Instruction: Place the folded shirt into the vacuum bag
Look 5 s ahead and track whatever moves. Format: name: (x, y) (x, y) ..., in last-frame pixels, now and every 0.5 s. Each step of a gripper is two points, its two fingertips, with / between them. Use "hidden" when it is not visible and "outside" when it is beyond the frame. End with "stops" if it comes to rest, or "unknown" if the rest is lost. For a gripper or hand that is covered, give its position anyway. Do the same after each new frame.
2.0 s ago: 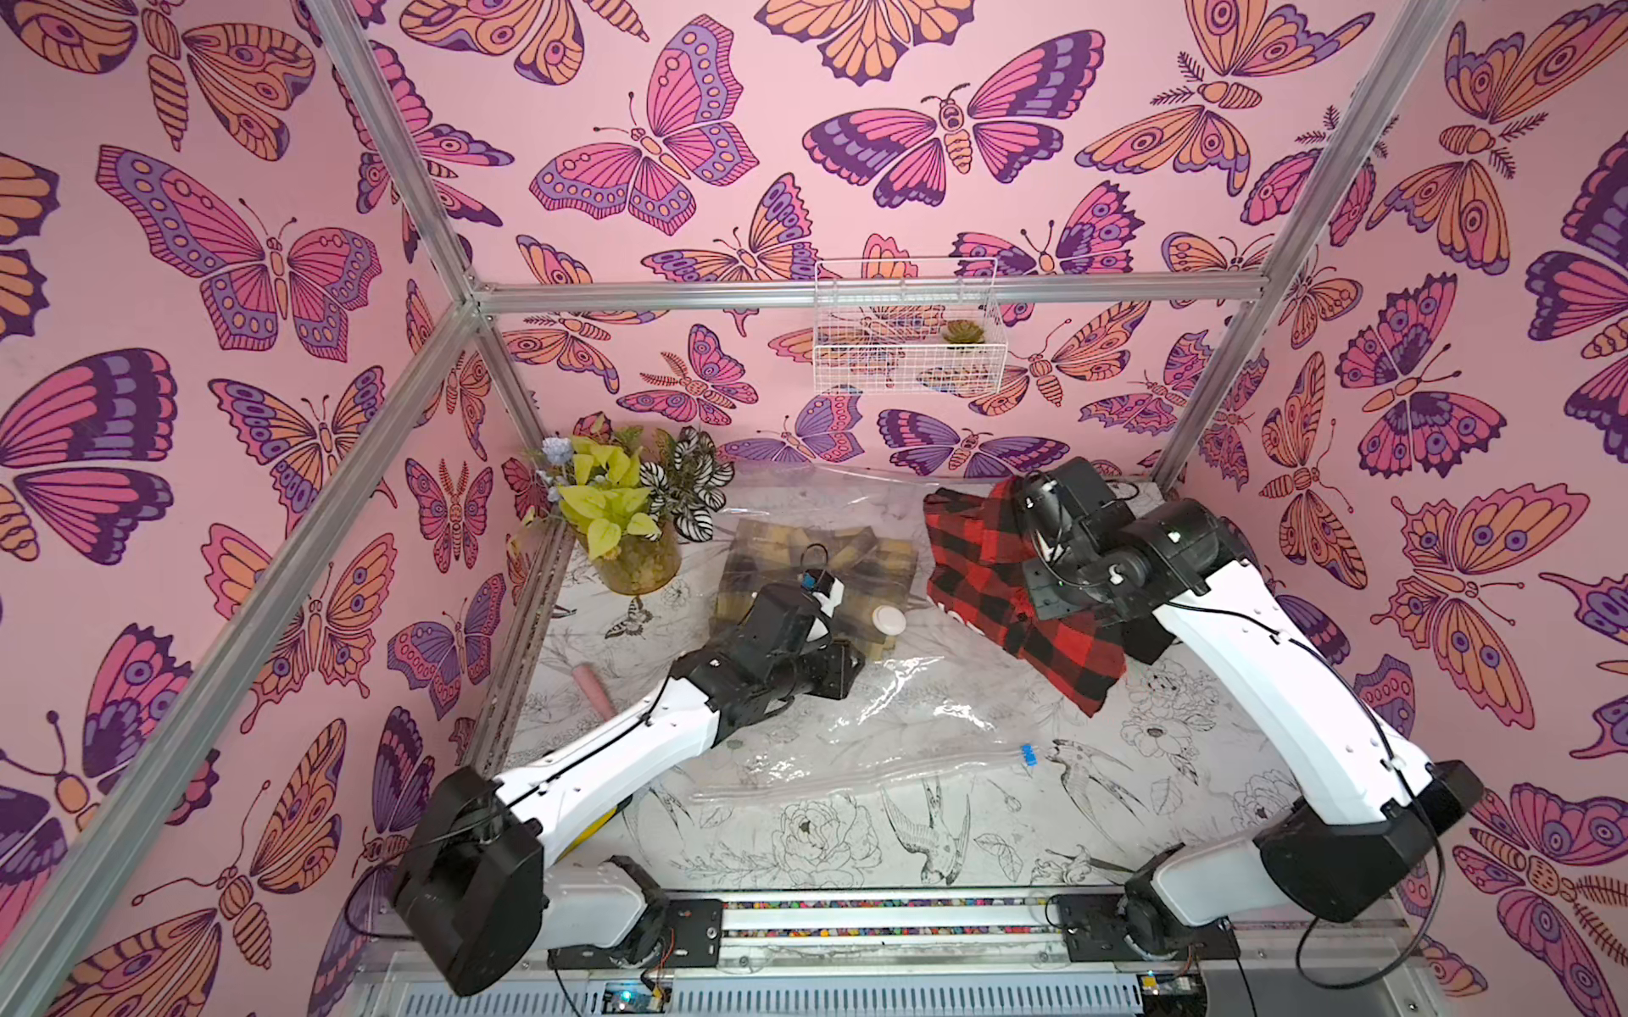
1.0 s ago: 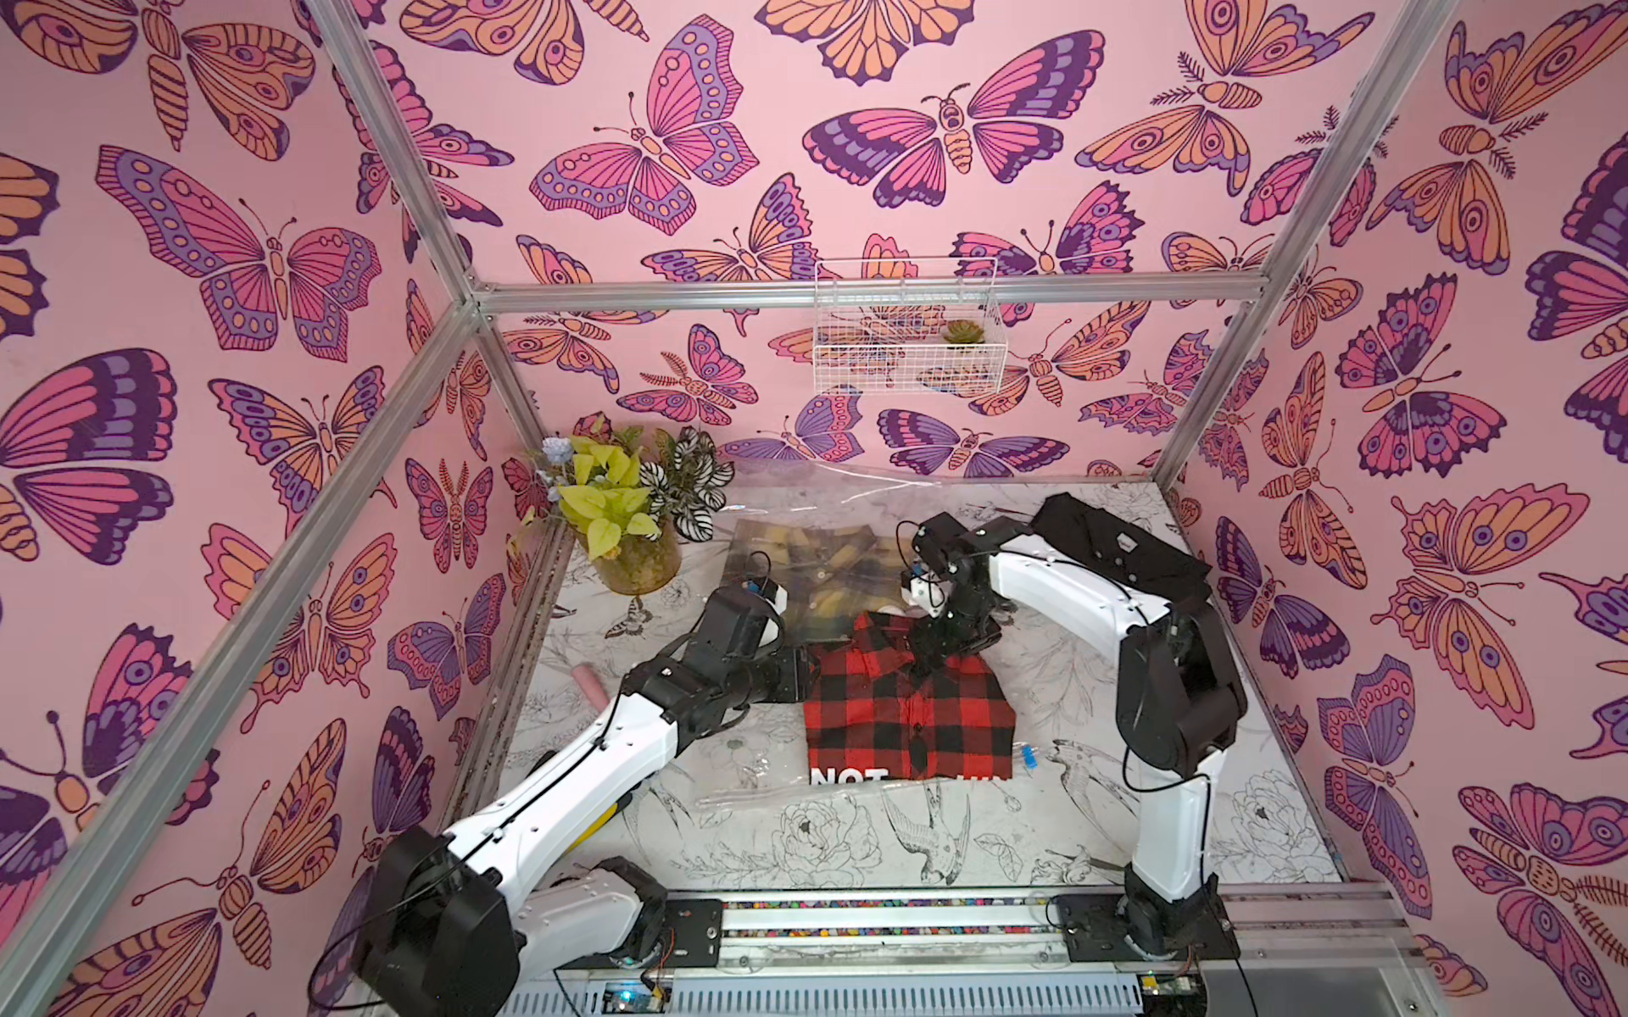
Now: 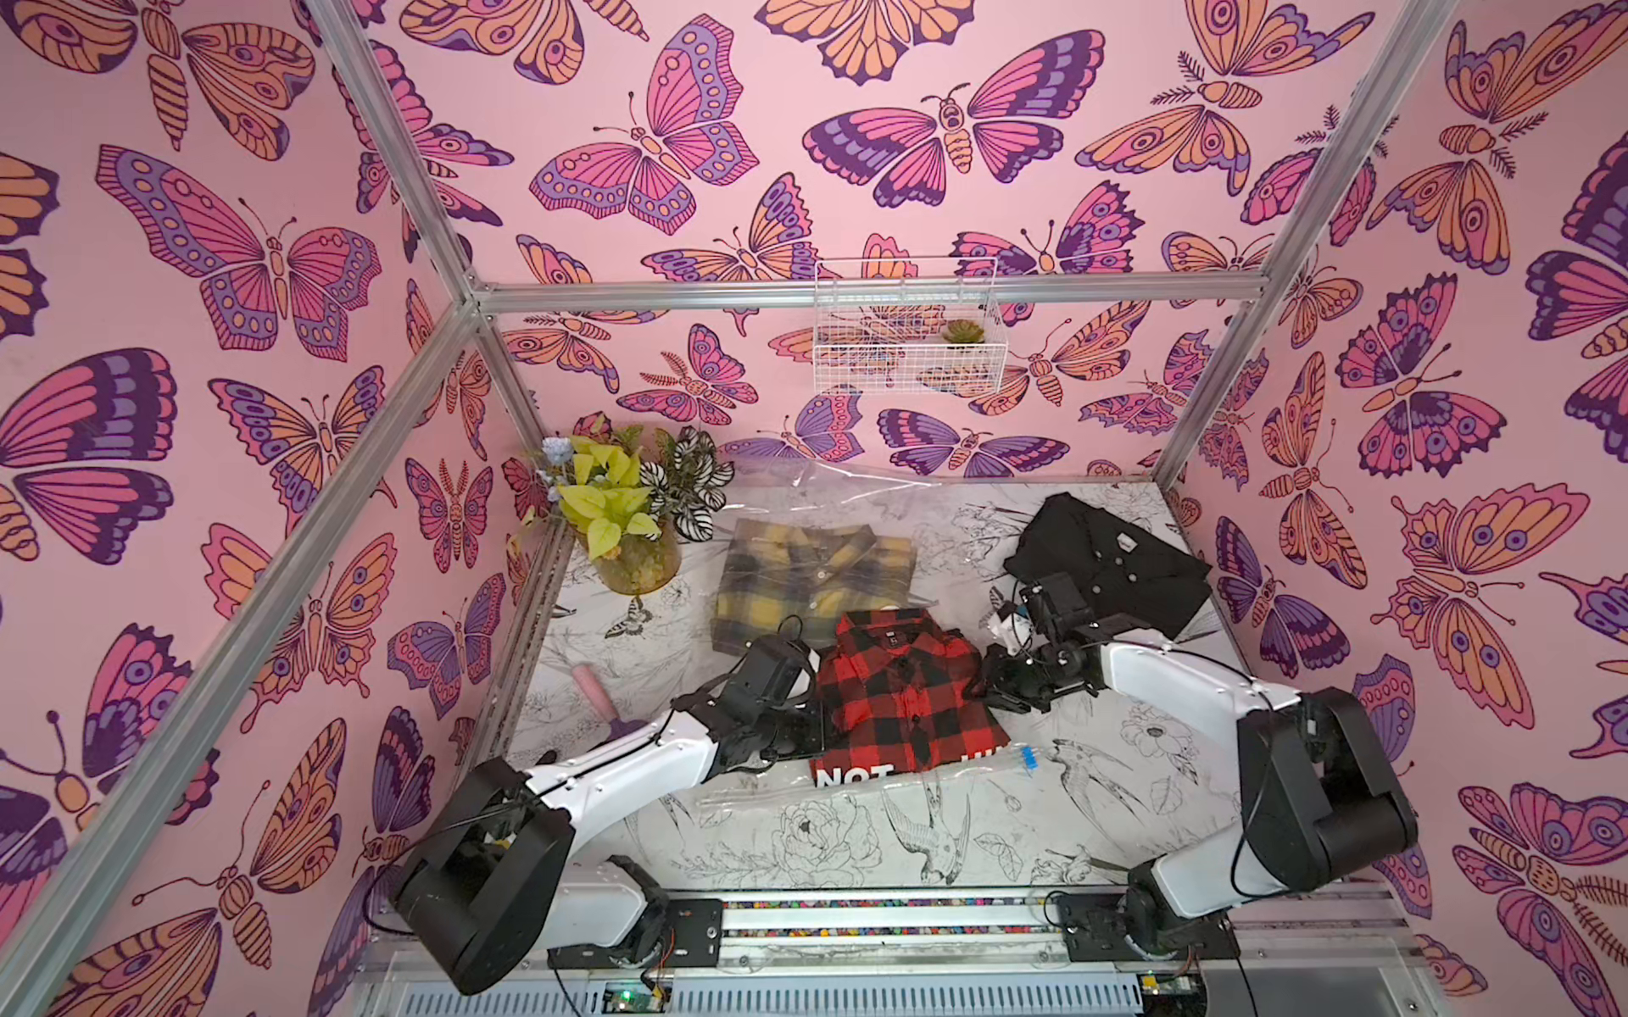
robot's left gripper: (836, 736)/(837, 736) (794, 720)/(823, 718) (814, 692)/(815, 692) (801, 693)/(802, 693) (870, 693)/(887, 695) (910, 729)/(921, 730) (894, 724)/(902, 724) (868, 704)/(876, 704) (852, 737)/(857, 737) (839, 701)/(847, 701) (809, 687)/(833, 690)
robot's right gripper: (963, 695)/(974, 700) (965, 663)/(998, 679) (944, 658)/(945, 658) (944, 658)/(963, 664) (971, 689)/(1002, 706) (957, 710)/(965, 713) (957, 681)/(962, 680) (946, 700)/(951, 698) (893, 727)/(897, 726) (860, 769)/(910, 735) (941, 714)/(946, 710)

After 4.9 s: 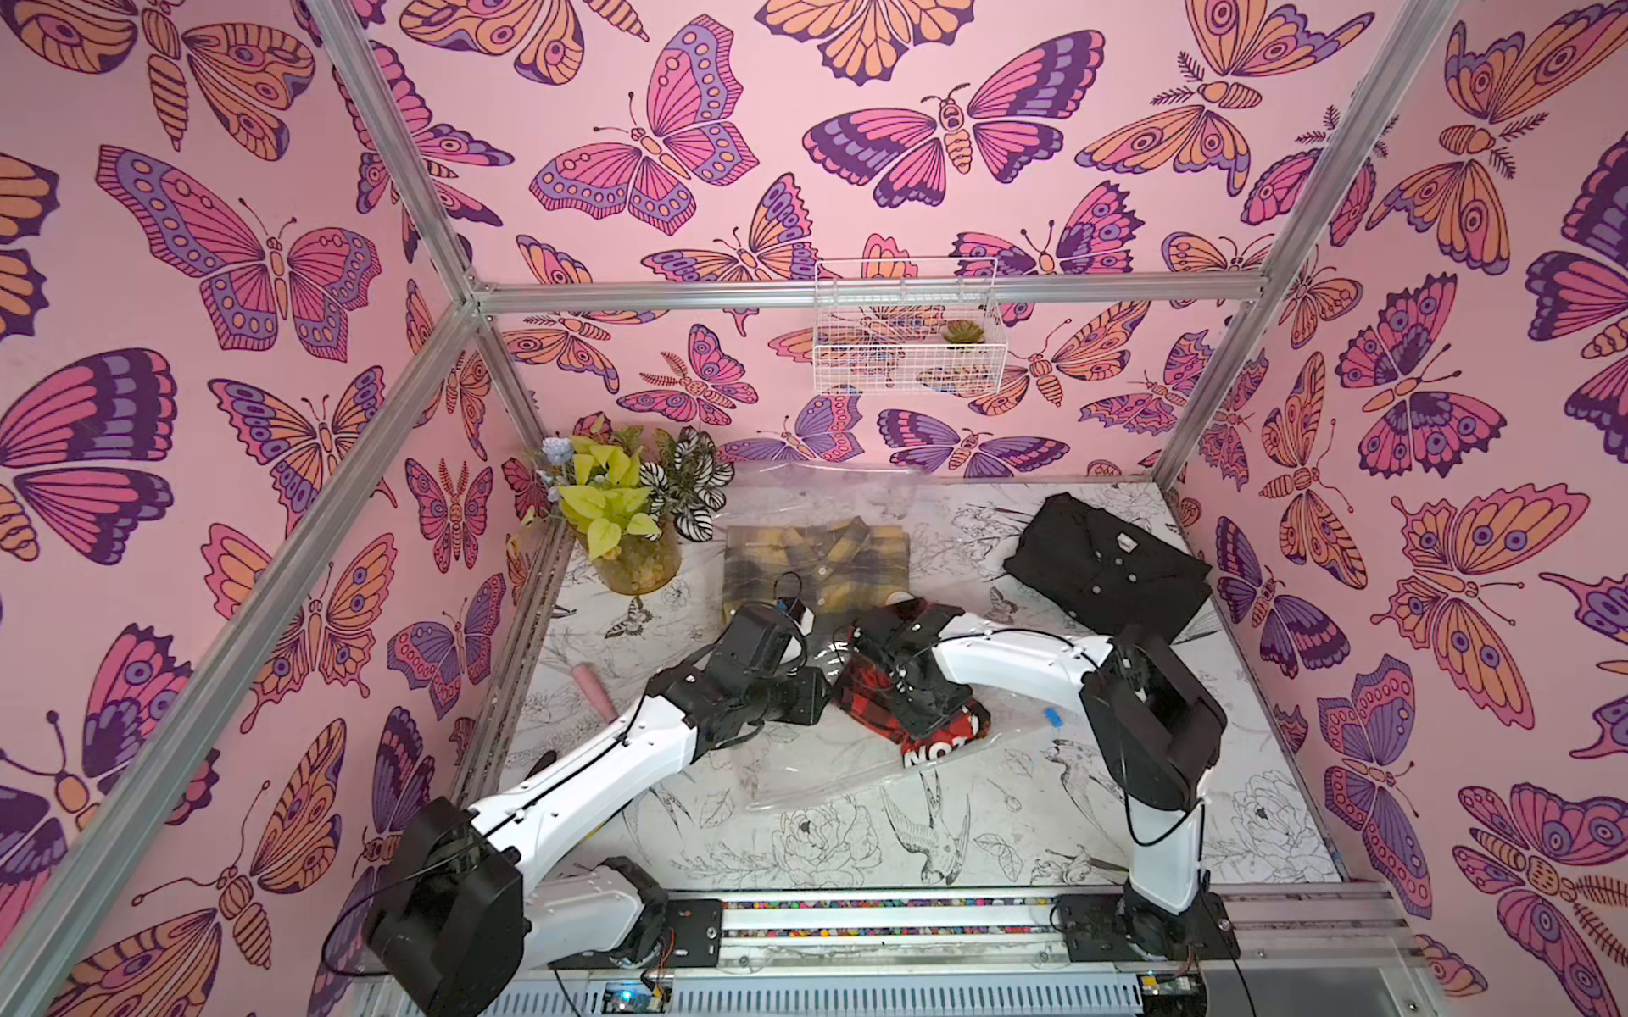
red and black plaid shirt: (911, 689) (985, 626) (1031, 605) (1038, 623) (1038, 627) (1038, 631) (1038, 634) (1038, 636) (1025, 657) (979, 722) (937, 741)
robot's left gripper: (809, 690)/(831, 692) (848, 727)/(884, 746) (899, 759)/(930, 797) (875, 753)/(890, 776) (876, 735)/(890, 754) (877, 735)/(903, 762) (884, 742)/(904, 766) (883, 739)/(897, 754) (890, 734)/(891, 735) (878, 654)/(879, 654) (884, 638)/(885, 638)
robot's right gripper: (928, 724)/(938, 717) (967, 682)/(976, 679) (1053, 653)/(1062, 655) (1047, 657)/(1057, 659) (1047, 661)/(1057, 663) (1047, 665)/(1057, 667) (1048, 665)/(1057, 667) (1048, 669)/(1057, 671) (1044, 679)/(1053, 681) (980, 793)/(988, 789) (961, 792)/(969, 788)

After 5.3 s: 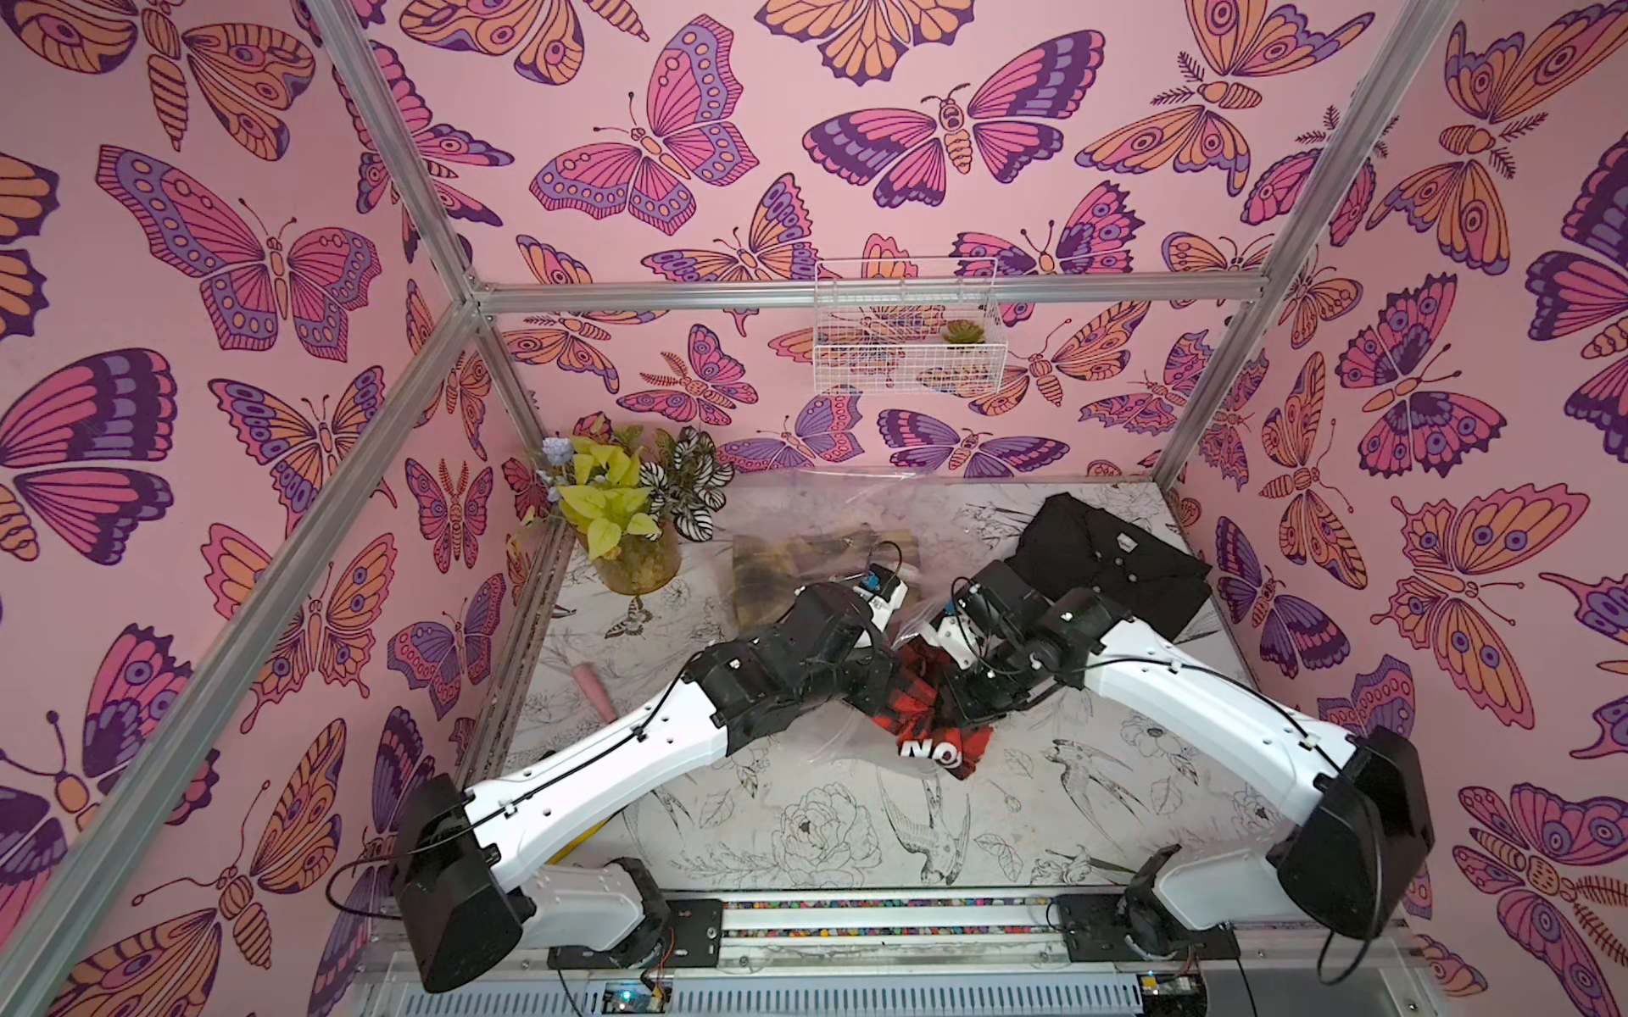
red and black plaid shirt: (928, 702) (895, 676) (865, 646) (846, 626) (837, 615) (833, 607) (834, 600) (835, 596) (833, 578) (825, 556) (827, 559)
yellow plaid shirt: (824, 587) (824, 590) (824, 590) (825, 589) (828, 587) (829, 585) (830, 578) (833, 574) (830, 558) (822, 533) (822, 529)
robot's left gripper: (895, 658)/(896, 659) (900, 653)/(901, 653) (907, 648)/(908, 649) (908, 637)/(909, 637) (917, 653)/(918, 654) (918, 661)/(919, 662) (923, 651)/(924, 652) (926, 665)/(926, 666) (932, 675)/(933, 675) (919, 679)/(919, 679) (901, 675)/(902, 675)
robot's right gripper: (932, 722)/(939, 720) (898, 692)/(906, 690) (867, 671)/(874, 668) (853, 639)/(861, 636) (874, 649)/(920, 644) (896, 662)/(900, 663) (919, 599)/(923, 600) (925, 613)/(962, 631) (876, 658)/(892, 678) (845, 602)/(847, 604) (869, 638)/(885, 662)

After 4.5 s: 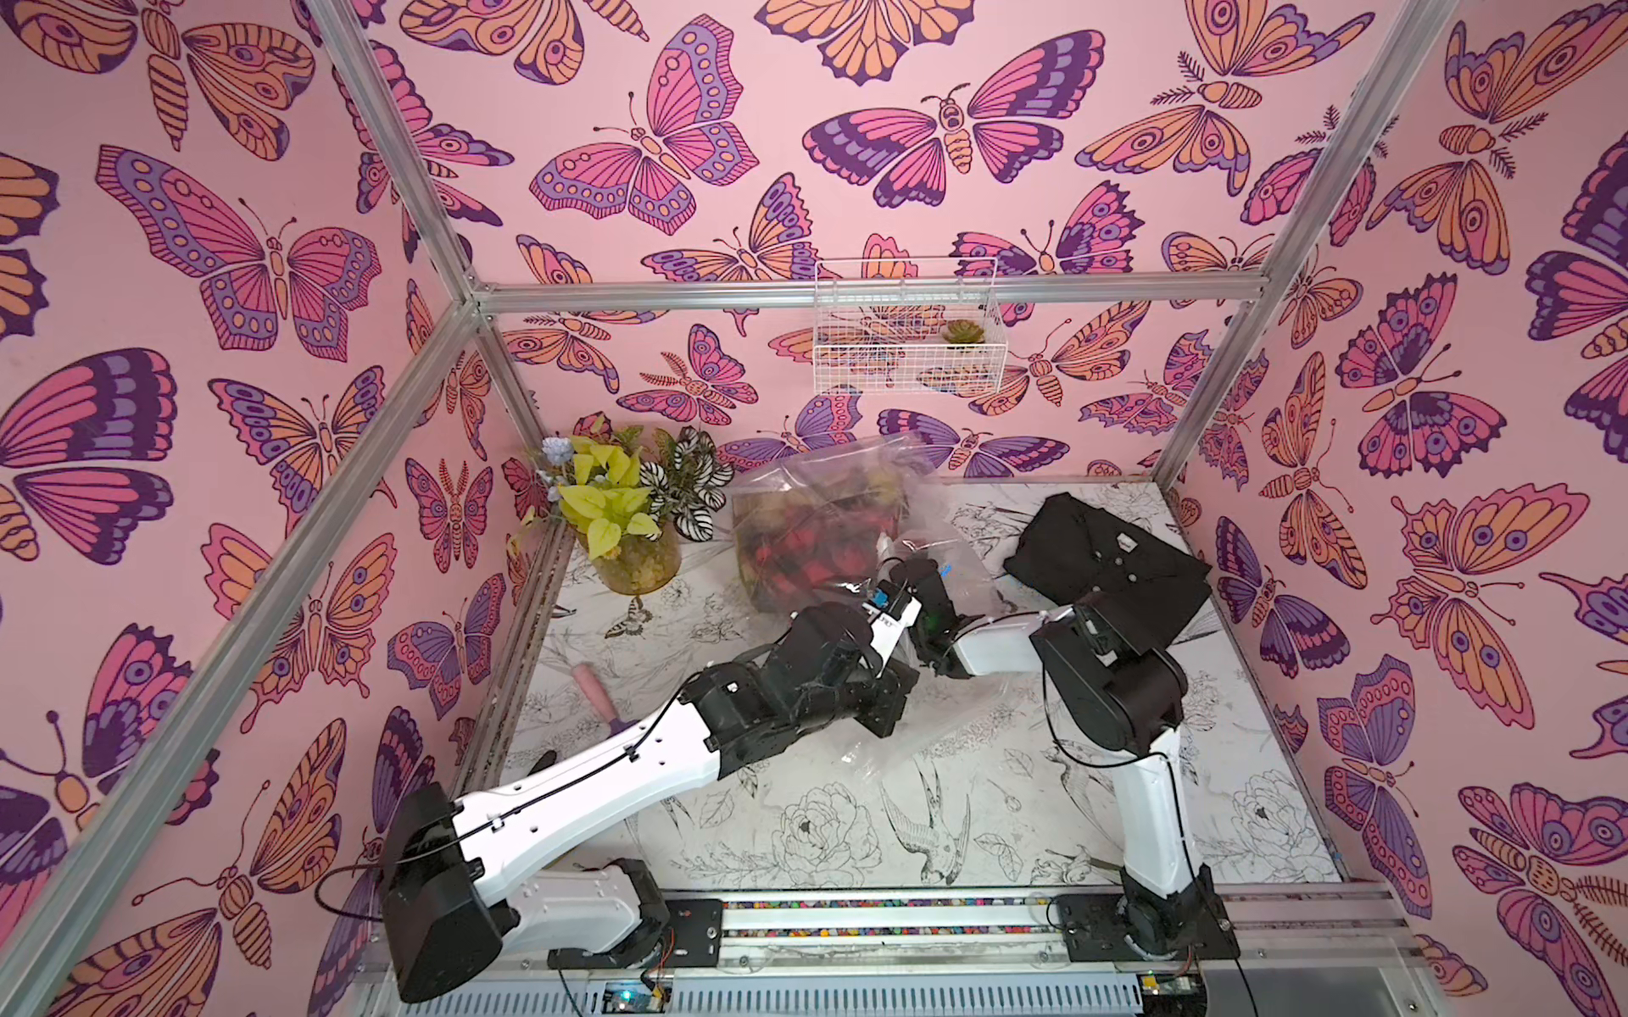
black buttoned shirt: (1109, 572) (1114, 575) (1119, 575) (1114, 573) (1105, 576) (1101, 577) (1099, 577) (1097, 585) (1089, 577) (956, 661) (923, 720)
clear plastic vacuum bag: (850, 603) (860, 605) (865, 610) (860, 621) (846, 632) (847, 633) (847, 633) (845, 637) (839, 638) (829, 638) (824, 638)
robot's left gripper: (917, 678)/(918, 678) (901, 675)/(902, 675) (911, 682)/(912, 683) (899, 737)/(900, 737) (830, 745)/(840, 750) (870, 682)/(899, 699) (922, 636)/(949, 649) (945, 677)/(968, 684) (911, 703)/(933, 708) (842, 690)/(862, 689) (774, 697)/(801, 687)
robot's right gripper: (843, 601)/(845, 603) (871, 644)/(888, 668) (931, 684)/(954, 699) (1049, 618)/(1086, 635) (1044, 578)/(1091, 600) (1020, 548)/(1075, 566) (1030, 582)/(1048, 589) (1041, 584)/(1046, 587) (1067, 560)/(1073, 562) (928, 668)/(934, 665) (847, 766)/(865, 757)

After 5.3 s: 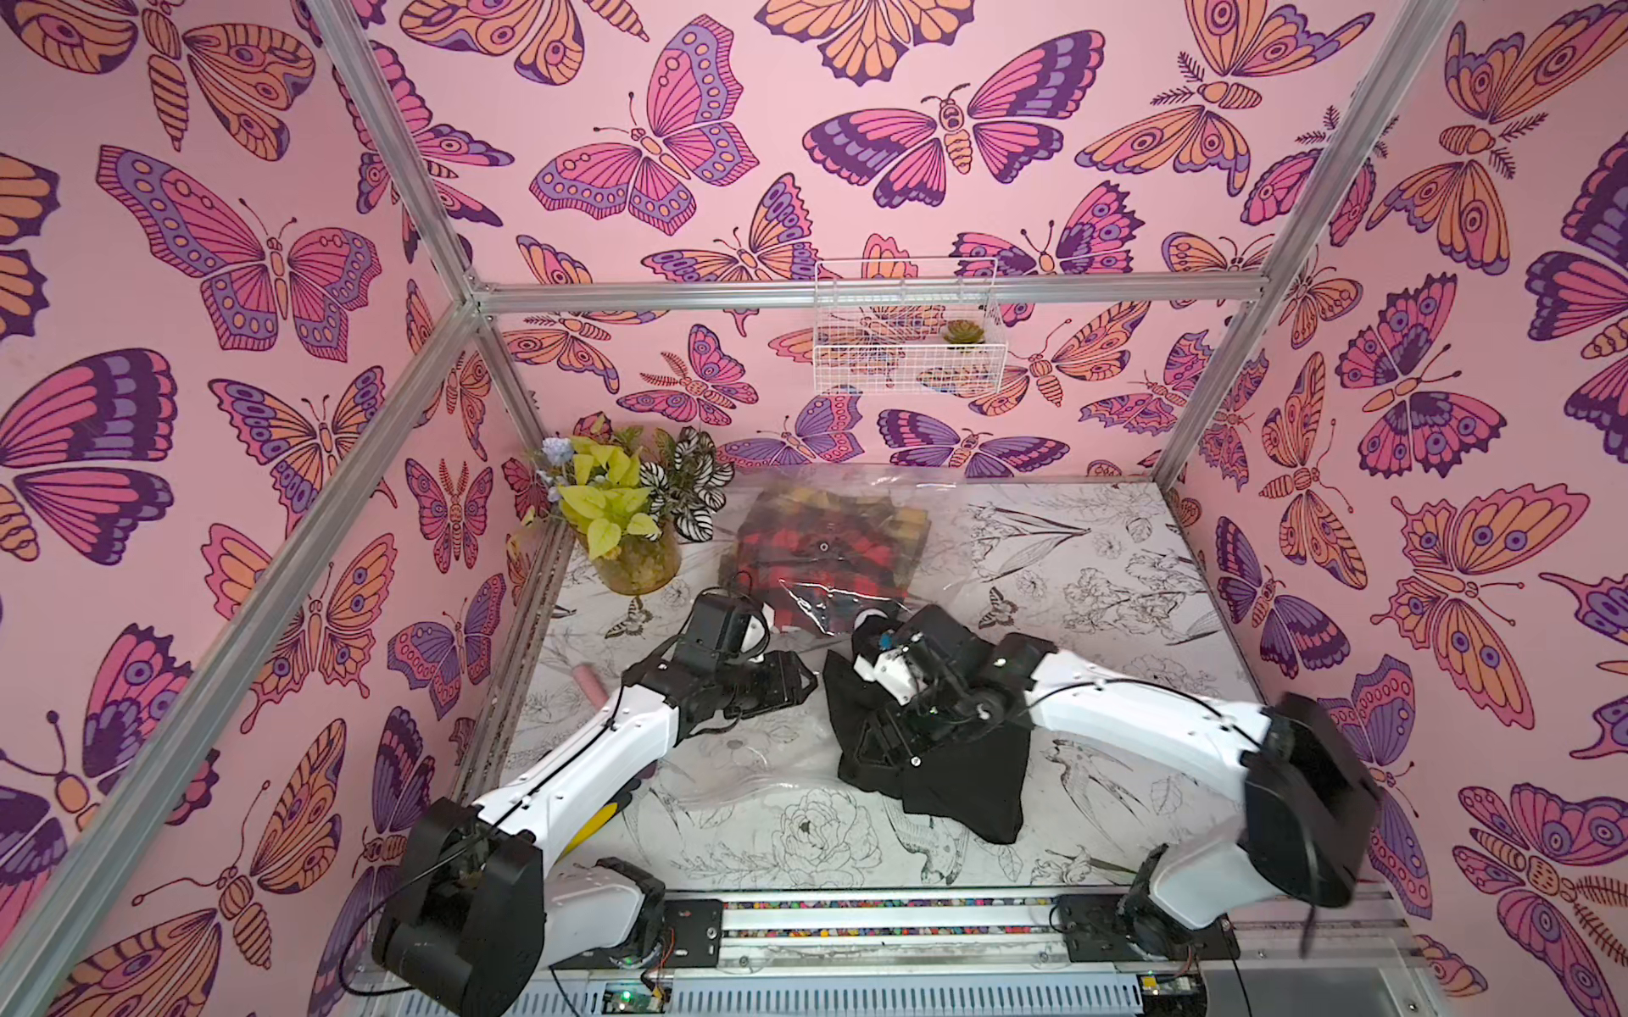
black buttoned shirt: (931, 725) (936, 722) (935, 730) (933, 737) (936, 752) (938, 751) (959, 728) (946, 726) (931, 730) (951, 709) (1005, 648)
robot's left gripper: (786, 691)/(816, 682) (822, 716)/(860, 715) (863, 738)/(864, 738) (849, 769)/(851, 770) (830, 732)/(854, 736) (909, 763)/(919, 765) (943, 736)/(949, 737) (920, 719)/(926, 719) (861, 684)/(869, 684) (842, 693)/(851, 695) (879, 717)/(908, 735)
robot's right gripper: (858, 759)/(888, 745) (995, 717)/(1039, 730) (980, 744)/(999, 754) (990, 753)/(995, 755) (990, 753)/(1033, 767) (995, 779)/(1024, 792) (1022, 713)/(1024, 713) (972, 752)/(974, 751) (909, 779)/(967, 758) (966, 749)/(986, 742) (1024, 683)/(1031, 682)

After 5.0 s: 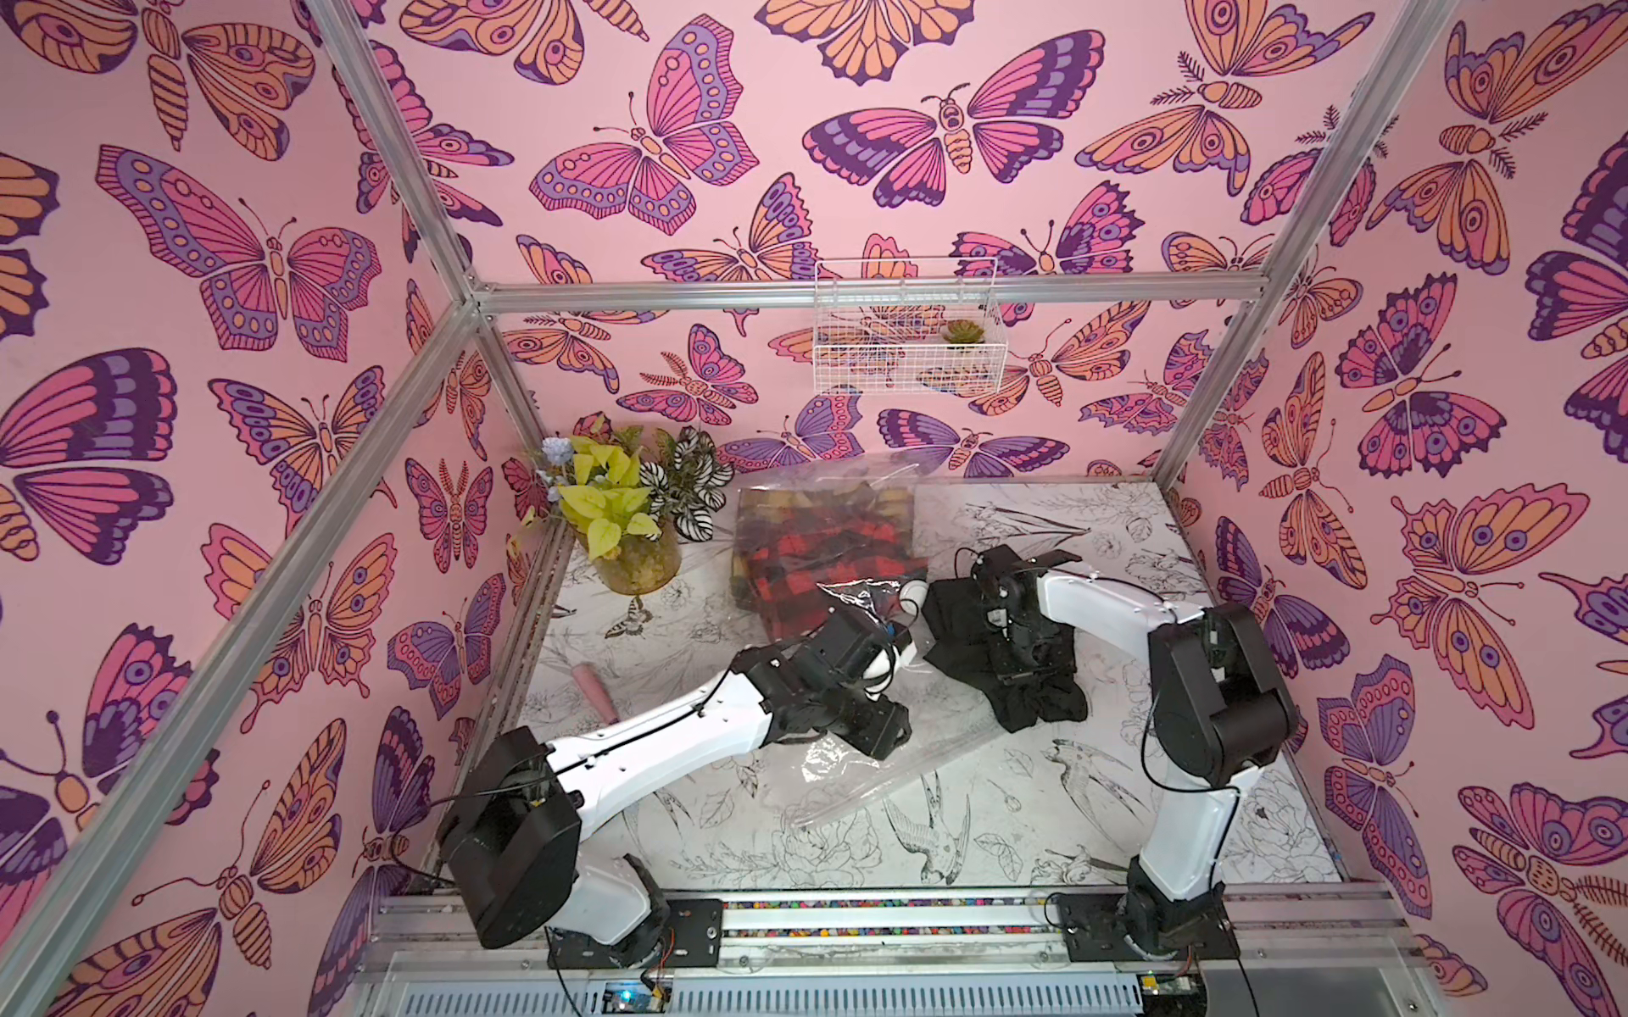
black buttoned shirt: (1005, 648) (1038, 637) (1054, 654) (1019, 721) (965, 733) (947, 729) (938, 721) (930, 713) (928, 714) (935, 712) (948, 712)
robot's left gripper: (879, 717)/(908, 735) (888, 766)/(919, 807) (888, 751)/(897, 765) (897, 696)/(897, 697) (896, 682)/(897, 682) (909, 669)/(910, 670) (916, 668)/(917, 669) (915, 678)/(916, 679) (916, 684)/(917, 684) (921, 689)/(922, 689) (925, 699)/(926, 700)
robot's right gripper: (1024, 683)/(1031, 682) (1066, 631)/(1073, 632) (1074, 672)/(1082, 673) (1036, 751)/(1042, 751) (945, 775)/(951, 771) (970, 792)/(976, 788) (947, 745)/(953, 741) (921, 715)/(926, 711) (886, 713)/(928, 696) (939, 724)/(969, 717) (990, 680)/(1002, 681)

